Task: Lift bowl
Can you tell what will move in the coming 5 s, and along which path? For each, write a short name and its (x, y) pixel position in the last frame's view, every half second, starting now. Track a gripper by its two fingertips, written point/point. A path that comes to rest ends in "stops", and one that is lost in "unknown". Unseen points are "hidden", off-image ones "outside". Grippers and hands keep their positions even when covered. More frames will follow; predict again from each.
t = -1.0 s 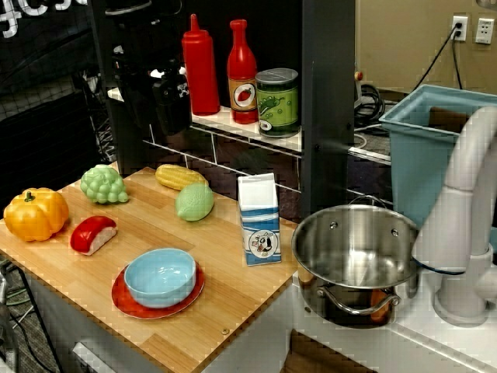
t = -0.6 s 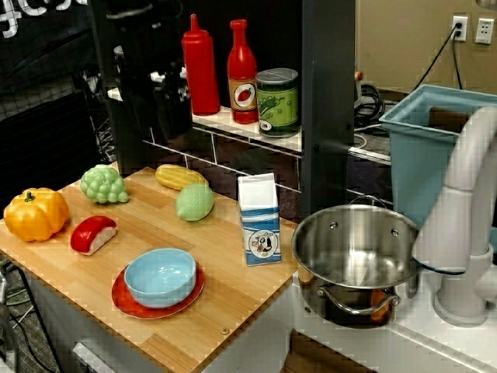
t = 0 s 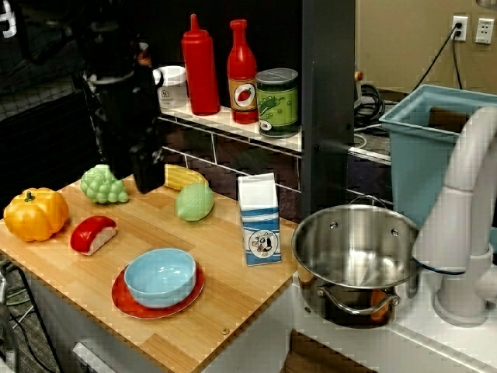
light blue bowl: (160, 277) (160, 277) (160, 277) (160, 277) (160, 277) (160, 277) (160, 277) (162, 274) (164, 270) (165, 255) (166, 239)
black robot gripper: (120, 177)/(149, 190) (112, 214)/(140, 230) (112, 219)/(142, 234) (122, 229)/(152, 245) (122, 239)/(152, 255) (122, 244)/(152, 260) (123, 250)/(153, 267) (129, 256)/(149, 267) (135, 261)/(145, 267) (135, 245)/(145, 250) (135, 229)/(145, 234)

